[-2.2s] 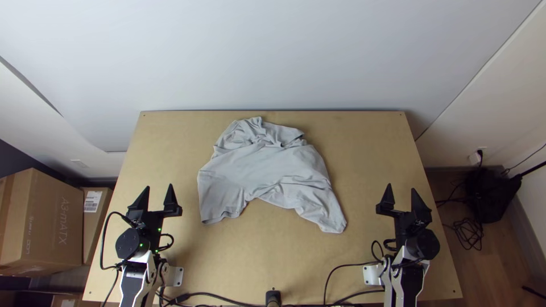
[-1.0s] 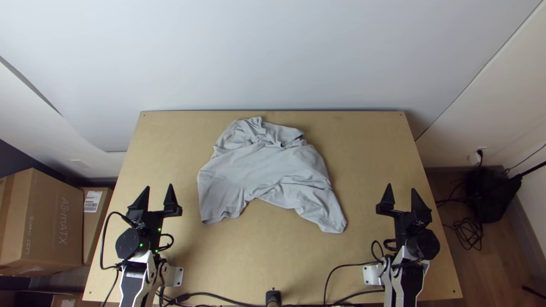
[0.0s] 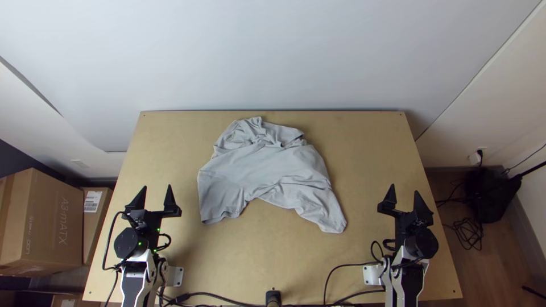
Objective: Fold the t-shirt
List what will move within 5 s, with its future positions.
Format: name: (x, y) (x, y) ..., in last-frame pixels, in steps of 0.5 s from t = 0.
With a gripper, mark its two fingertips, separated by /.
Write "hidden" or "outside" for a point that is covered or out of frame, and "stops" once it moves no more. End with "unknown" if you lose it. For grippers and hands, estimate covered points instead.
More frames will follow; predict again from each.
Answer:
light grey t-shirt: (268, 173) (268, 173) (268, 173) (268, 173) (268, 173) (268, 173) (267, 173) (264, 173) (262, 172) (259, 171) (251, 168)
robot's left gripper: (148, 186)/(175, 186) (147, 179)/(176, 182) (157, 154)/(185, 161) (177, 156)/(201, 154) (191, 170)/(213, 169) (192, 173)/(213, 172) (191, 174)/(212, 174) (178, 169)/(200, 167) (175, 168)/(198, 166) (173, 167)/(196, 165) (157, 162)/(180, 156)
robot's right gripper: (392, 183)/(417, 191) (393, 172)/(420, 177) (403, 136)/(434, 141) (380, 151)/(405, 159) (356, 179)/(377, 191) (349, 185)/(371, 197) (342, 214)/(365, 226) (335, 223)/(358, 232) (329, 221)/(351, 230) (323, 221)/(345, 228) (327, 178)/(350, 184)

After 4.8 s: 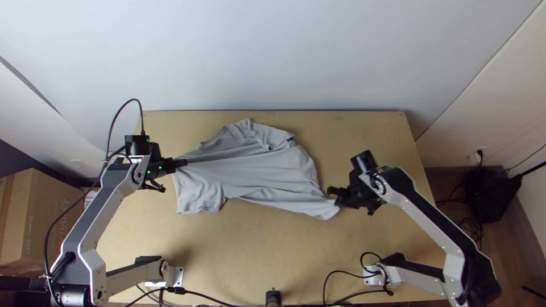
light grey t-shirt: (254, 170) (247, 165) (259, 164) (262, 159) (264, 162) (268, 167) stops
robot's left gripper: (164, 166)/(187, 162) (157, 162)/(180, 156) (177, 111)/(202, 106) (212, 103)/(237, 102) (238, 107)/(262, 108) (258, 118)/(282, 121) (283, 139)/(304, 145) (269, 127)/(292, 132) (241, 130)/(264, 137) (223, 135)/(246, 140) (214, 141)/(237, 146)
robot's right gripper: (324, 202)/(346, 208) (320, 192)/(343, 193) (290, 228)/(309, 209) (246, 220)/(262, 199) (253, 210)/(272, 187) (310, 124)/(337, 124) (317, 123)/(337, 132) (292, 133)/(311, 142) (277, 136)/(297, 138) (273, 140)/(296, 137) (281, 141)/(303, 137)

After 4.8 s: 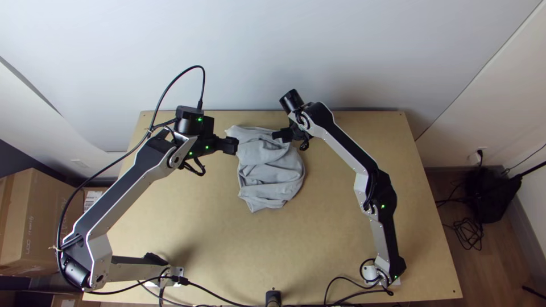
light grey t-shirt: (269, 167) (269, 167) (269, 167) (269, 167) (269, 167) (268, 164) (264, 154) (258, 128) (279, 146) (275, 221) (257, 237)
robot's left gripper: (218, 138)/(242, 143) (207, 151)/(230, 157) (221, 186)/(239, 196) (231, 193)/(249, 202) (233, 193)/(251, 201) (230, 183)/(248, 189) (170, 142)/(193, 141) (111, 104)/(141, 99) (20, 94)/(62, 84) outside (116, 165)/(139, 154)
robot's right gripper: (280, 139)/(303, 135) (282, 146)/(304, 143) (286, 149)/(309, 147) (300, 154)/(300, 154) (301, 158)/(301, 158) (309, 157)/(309, 157) (340, 134)/(340, 134) (377, 72)/(377, 72) (457, 62)/(457, 62) outside (377, 148)/(377, 148)

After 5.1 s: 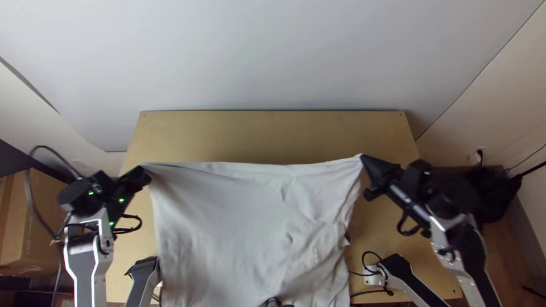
light grey t-shirt: (254, 236) (261, 231) (267, 211) (272, 188) (273, 184) (274, 180) stops
robot's left gripper: (133, 171)/(154, 161) (166, 166)/(186, 159) (175, 143)/(193, 137) (187, 118)/(204, 112) (189, 105)/(206, 98) (174, 95)/(193, 84) (150, 100)/(173, 90) (152, 123)/(176, 116) (153, 135)/(179, 131) (160, 197)/(184, 205) (167, 227)/(190, 231)
robot's right gripper: (361, 153)/(361, 153) (328, 148)/(345, 148) (339, 128)/(339, 128) (341, 109)/(343, 110) (349, 94)/(365, 103) (381, 119)/(398, 134) (364, 190)/(380, 204) (350, 197)/(366, 207) (342, 201)/(359, 210) stops

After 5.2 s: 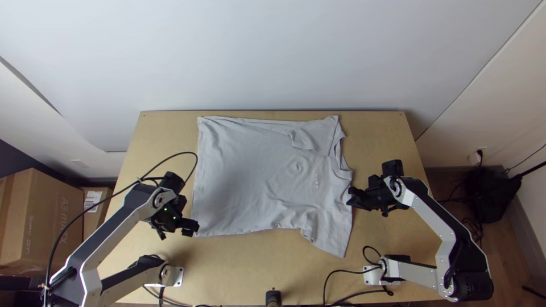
light grey t-shirt: (274, 179) (274, 179) (274, 177) (275, 164) (277, 140) (273, 127) (269, 113) (279, 187) (281, 228) (283, 225) (283, 212)
robot's left gripper: (173, 231)/(196, 237) (180, 232)/(202, 238) (184, 230)/(205, 236) (170, 204)/(192, 203) (150, 135)/(176, 130) (113, 74)/(144, 67) outside/(26, 71) outside (155, 171)/(178, 165) (183, 163)/(203, 158) (182, 146)/(200, 140)
robot's right gripper: (339, 199)/(356, 207) (339, 198)/(356, 207) (342, 195)/(359, 204) (353, 179)/(370, 188) (370, 121)/(392, 127) (398, 54)/(427, 56) (491, 77)/(533, 70) outside (364, 156)/(386, 156) (346, 153)/(365, 156) (342, 127)/(359, 132)

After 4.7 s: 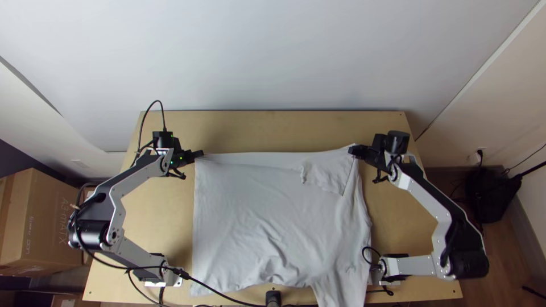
light grey t-shirt: (284, 222) (282, 205) (279, 188) stops
robot's left gripper: (185, 158)/(204, 153) (180, 137)/(198, 130) (182, 129)/(200, 122) (182, 138)/(200, 131) (185, 158)/(203, 152) (188, 167)/(207, 161) (173, 159)/(194, 153) (170, 157)/(191, 151) (175, 167)/(198, 166) (180, 180)/(202, 188) (179, 223)/(198, 236)
robot's right gripper: (345, 143)/(363, 148) (339, 119)/(357, 124) (336, 110)/(352, 117) (338, 121)/(355, 129) (337, 139)/(354, 146) (340, 149)/(357, 156) (350, 191)/(370, 200) (348, 214)/(367, 222) (339, 225)/(360, 231) (333, 235)/(354, 237) (334, 234)/(355, 235)

